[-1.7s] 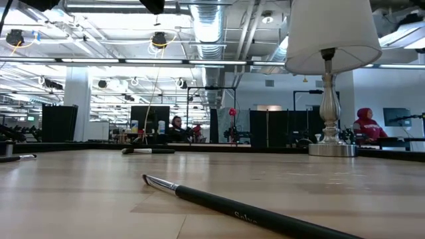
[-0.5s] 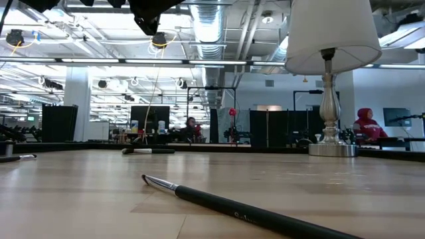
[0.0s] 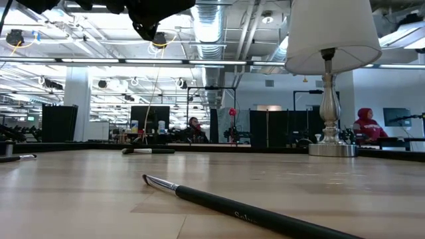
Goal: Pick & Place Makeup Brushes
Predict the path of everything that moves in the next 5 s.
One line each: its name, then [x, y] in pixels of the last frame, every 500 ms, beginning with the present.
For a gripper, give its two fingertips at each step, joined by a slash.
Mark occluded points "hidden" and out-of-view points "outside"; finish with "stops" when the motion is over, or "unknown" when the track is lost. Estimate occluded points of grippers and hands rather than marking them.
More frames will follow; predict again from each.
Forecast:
robot's left gripper: outside [194, 2]/outside [194, 5]/outside [195, 12]/outside [194, 15]/outside stops

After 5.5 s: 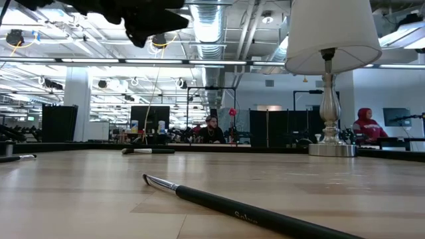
slim black makeup brush: [259, 215] [259, 215] [259, 215] [257, 216] [256, 209] [254, 201] [242, 193] [336, 166] [390, 166] [395, 198] [397, 196]
robot's left gripper: [187, 22]/[183, 4] [148, 6]/outside outside outside outside outside outside outside outside outside outside
robot's right gripper: outside outside [192, 34]/[196, 44] [163, 153]/[180, 151] [162, 150]/[178, 149] [169, 198]/[182, 190] [187, 199]/[188, 198] [252, 121]/[253, 121] outside [346, 9]/[345, 12] [378, 128]/[368, 132]

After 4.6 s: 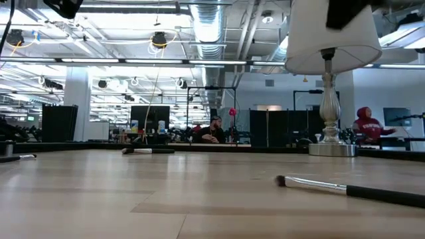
slim black makeup brush: [396, 197] [397, 196] [397, 195] [394, 195] [395, 86] hidden hidden hidden hidden hidden hidden
robot's left gripper: outside outside outside outside outside outside outside outside outside outside [133, 43]/[129, 33]
robot's right gripper: [335, 21]/[333, 29] [395, 166]/[382, 164] [373, 193]/[364, 187] [378, 232]/[373, 226] [360, 126]/[359, 126] outside outside outside outside outside outside

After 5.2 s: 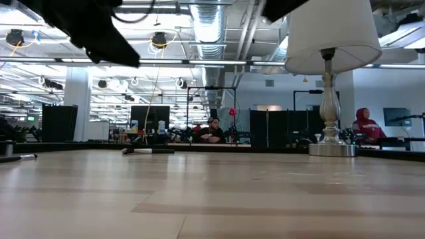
thick black makeup brush: [148, 151] [148, 151] [148, 151] [148, 151] [147, 148] [146, 130] [146, 98] [149, 85] [151, 80] [154, 80] [180, 75]
robot's left gripper: [140, 65]/[139, 60] [138, 103]/[143, 102] [138, 135]/[145, 138] [135, 153]/[141, 155] [138, 152]/[139, 152] [143, 129]/[143, 128] [136, 100]/[137, 98] [138, 86]/[138, 84] [136, 82]/[136, 79] [137, 82]/[137, 78] [144, 66]/[141, 56]
robot's right gripper: [264, 19]/[266, 23] [223, 65]/[225, 65] [221, 66]/[222, 67] [220, 67]/[220, 68] [219, 74]/[218, 75] [183, 68]/[182, 68] [160, 60]/[158, 53] [150, 83]/[150, 67] [150, 91]/[150, 83] [146, 86]/[146, 83] [168, 90]/[168, 88]

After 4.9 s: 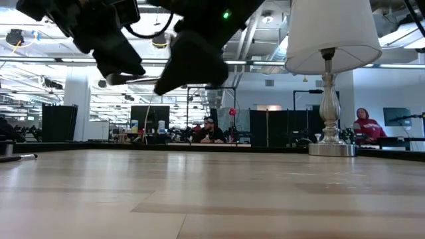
thick black makeup brush: [164, 82] [246, 46] [343, 22] [387, 17] [382, 13] [313, 11] [252, 18] [249, 22] [246, 27] [244, 36] [238, 60]
robot's left gripper: [144, 73]/[140, 64] [132, 15]/[126, 1] [119, 11]/outside [125, 18]/[119, 6] outside outside [229, 1]/outside [228, 8]/outside [229, 9]/outside [229, 6]/[230, 3] [226, 40]/[226, 39]
robot's right gripper: [158, 91]/[158, 89] [225, 69]/[225, 69] [331, 23]/[330, 26] [406, 11]/[401, 16] [362, 7]/[359, 11] [289, 21]/[287, 24] [232, 26]/[234, 27] [229, 32]/[231, 32] [229, 33]/[231, 33] [230, 40]/[232, 40] [229, 46]/[232, 46]

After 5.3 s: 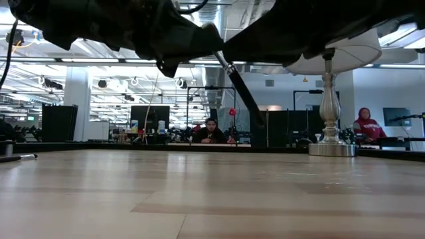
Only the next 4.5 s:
thick black makeup brush: [234, 75] [231, 81] [224, 84] [226, 82] [238, 64] [233, 62] [340, 45] hidden hidden hidden
robot's left gripper: [222, 47]/[222, 46] [220, 51]/[220, 50] [213, 52]/[212, 51] [215, 51]/[214, 50] [223, 33]/[223, 31] [224, 44]/[223, 39] [210, 17]/[204, 1] [189, 6]/outside stops
robot's right gripper: [222, 51]/[223, 55] [213, 61]/[213, 67] [230, 63]/[230, 68] [220, 58]/[221, 71] [218, 57]/[219, 68] [217, 54]/[217, 56] [320, 42]/[319, 44] outside outside outside

